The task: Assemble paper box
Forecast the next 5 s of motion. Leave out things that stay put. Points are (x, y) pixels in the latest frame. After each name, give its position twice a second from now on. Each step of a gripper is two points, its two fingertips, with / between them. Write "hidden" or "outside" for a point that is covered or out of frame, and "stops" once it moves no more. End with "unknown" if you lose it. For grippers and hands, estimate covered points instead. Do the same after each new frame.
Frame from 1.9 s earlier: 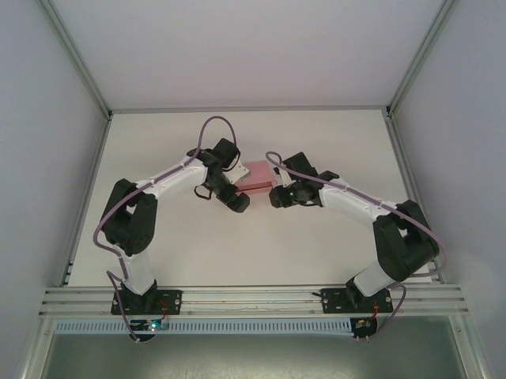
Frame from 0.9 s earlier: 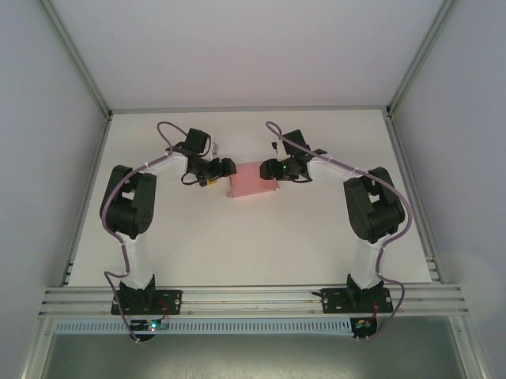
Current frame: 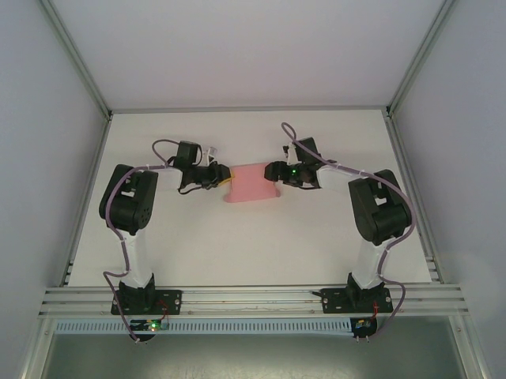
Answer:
pink paper box: (253, 182) (251, 185) (249, 184) (249, 176) (257, 175) (257, 185) (258, 183) (257, 180) (260, 193) (253, 208) (251, 203)
robot's left gripper: (231, 178)/(234, 176) (231, 179)/(232, 178) (229, 179)/(231, 177) (219, 162)/(234, 156) (252, 169)/(262, 198) (244, 173)/(249, 202) (247, 179)/(249, 201) (247, 184)/(248, 196) (250, 195)/(251, 205) (243, 207)/(244, 216) (243, 202)/(243, 210)
robot's right gripper: (265, 172)/(279, 175) (262, 171)/(277, 177) (262, 177)/(269, 182) (265, 170)/(270, 174) (270, 171)/(275, 177) (270, 183)/(274, 191) (271, 182)/(275, 189) (270, 175)/(278, 193) (299, 152)/(316, 164) (276, 165)/(292, 161) (273, 189)/(284, 184)

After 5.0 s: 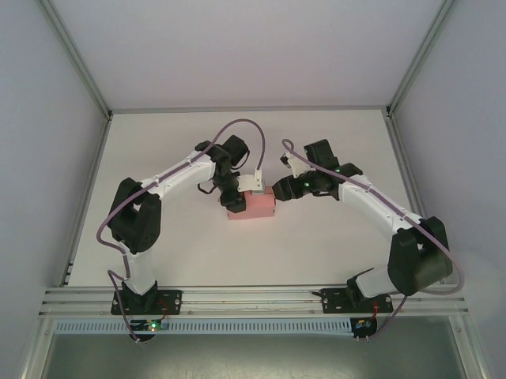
pink paper box: (251, 203) (251, 202) (249, 201) (248, 200) (248, 200) (247, 200) (244, 201) stops
robot's left gripper: (243, 201)/(244, 210) (243, 200)/(244, 209) (241, 200)/(243, 208) (240, 200)/(242, 208) (239, 199)/(242, 206) (239, 198)/(242, 206) (242, 187)/(250, 207) (228, 166)/(245, 188) (207, 190)/(221, 198) (211, 193)/(218, 197) (217, 194)/(218, 194)
robot's right gripper: (273, 189)/(284, 184) (275, 186)/(275, 186) (271, 184)/(271, 184) (269, 182)/(269, 182) (267, 179)/(267, 179) (268, 184)/(269, 184) (265, 183)/(266, 183) stops

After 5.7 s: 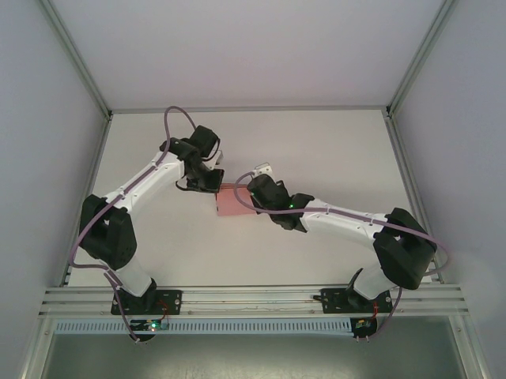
pink paper box: (239, 199) (238, 199) (237, 198) (236, 198) (236, 200) (237, 201) (239, 200) (244, 195) stops
robot's left gripper: (217, 191)/(217, 191) (216, 190)/(216, 190) (215, 189)/(216, 189) (214, 187)/(215, 186) (212, 183)/(213, 183) (212, 195)/(213, 194) (216, 204)/(217, 204) (223, 198)/(223, 198) (226, 195)/(226, 195) (226, 194)/(230, 194) (212, 197)/(237, 193)
robot's right gripper: (262, 188)/(262, 188) (260, 188)/(260, 188) (259, 188)/(260, 187) (258, 188)/(259, 188) (257, 189)/(257, 188) (256, 189)/(256, 189) (260, 193)/(260, 193) (266, 178)/(282, 176) (257, 173)/(271, 174) (262, 174)/(270, 176) (260, 174)/(267, 175)

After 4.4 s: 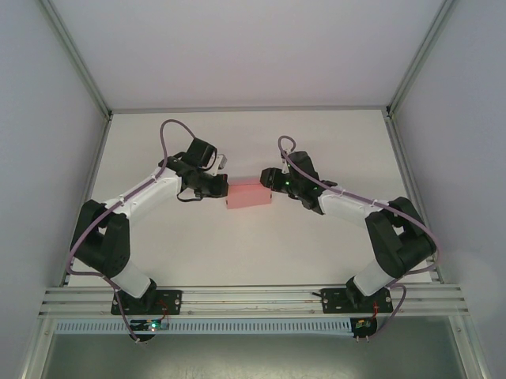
robot's left gripper: (227, 194)/(228, 194) (219, 197)/(236, 195) (209, 193)/(228, 180) (222, 194)/(232, 183) (226, 188)/(231, 184) (227, 184)/(232, 181) (226, 177)/(236, 173) (220, 171)/(242, 168) (171, 157)/(201, 151) (164, 172)/(193, 167) (162, 175)/(192, 170)
robot's right gripper: (262, 175)/(270, 177) (260, 174)/(267, 175) (259, 173)/(266, 175) (259, 173)/(266, 175) (262, 170)/(265, 170) (264, 169)/(267, 169) (262, 167)/(269, 167) (255, 167)/(270, 167) (241, 169)/(252, 146) (237, 199)/(232, 173) (243, 192)/(241, 184)

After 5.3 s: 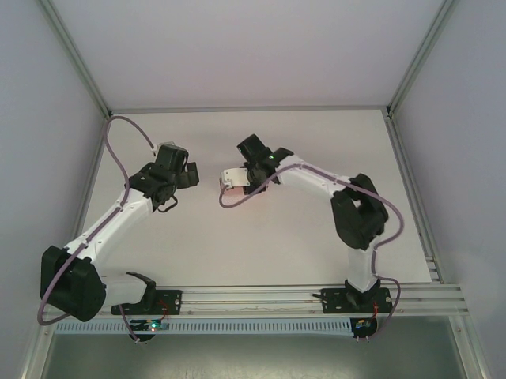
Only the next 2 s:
pink paper box: (244, 182) (255, 178) (260, 185) stops
robot's left gripper: (160, 176)/(190, 171) (160, 179)/(190, 173) (163, 179)/(192, 173) (166, 176)/(194, 171) (146, 180)/(174, 175)
robot's right gripper: (245, 185)/(243, 175) (255, 180)/(256, 168) (257, 203)/(259, 178) (265, 178)/(284, 153) (327, 170)/(356, 171)

